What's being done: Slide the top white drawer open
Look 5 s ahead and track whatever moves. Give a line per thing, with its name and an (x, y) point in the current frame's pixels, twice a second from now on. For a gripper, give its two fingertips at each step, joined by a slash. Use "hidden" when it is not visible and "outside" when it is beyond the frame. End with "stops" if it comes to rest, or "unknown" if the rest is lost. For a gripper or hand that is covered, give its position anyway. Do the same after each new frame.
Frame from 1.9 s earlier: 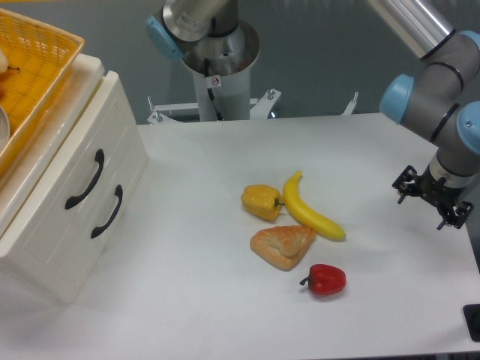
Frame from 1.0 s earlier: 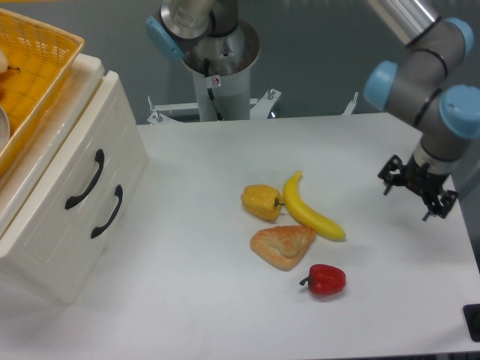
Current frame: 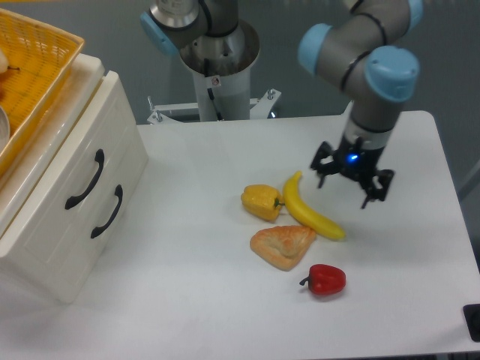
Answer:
gripper: (363, 202)/(322, 184) (307, 221)/(264, 204) (256, 212)/(216, 192) (196, 205)/(156, 182) (166, 190)/(126, 166) (141, 199)/(101, 177) (131, 198)/(91, 174) (129, 198)/(89, 175) (126, 199)/(87, 175) (123, 201)/(87, 179) (120, 200)/(89, 180)

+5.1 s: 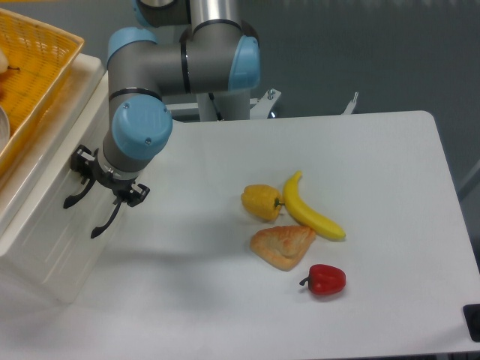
top white drawer with black handle: (37, 172) (37, 172) (39, 172) (40, 172) (41, 173) (43, 173) (48, 175) (55, 177) (66, 180) (74, 182) (82, 185)
gripper: (118, 199)/(87, 180) (113, 194)/(87, 177) (110, 192)/(88, 178) (108, 189)/(90, 177) (106, 187)/(92, 178) (106, 186)/(95, 180) (114, 187)/(103, 181) (125, 190)/(115, 183) (140, 194)/(129, 188) (149, 198)/(138, 192) (163, 201)/(152, 195)

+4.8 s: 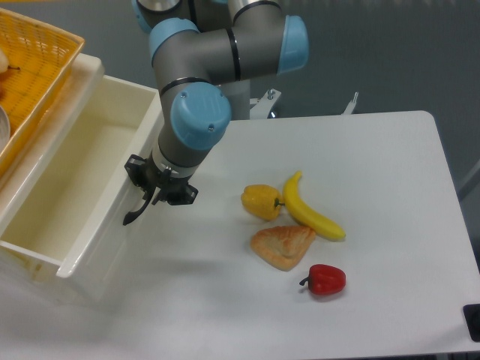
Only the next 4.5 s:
top white drawer with black handle: (79, 184) (86, 186) (91, 188) stops
gripper: (156, 200)/(145, 194) (169, 203)/(158, 198) (173, 210)/(162, 204) (180, 209)/(169, 203) (186, 211)/(166, 200) (188, 212)/(166, 199) (195, 215)/(166, 197) (231, 221)/(191, 200) (280, 243)/(236, 223) (339, 246)/(302, 222)

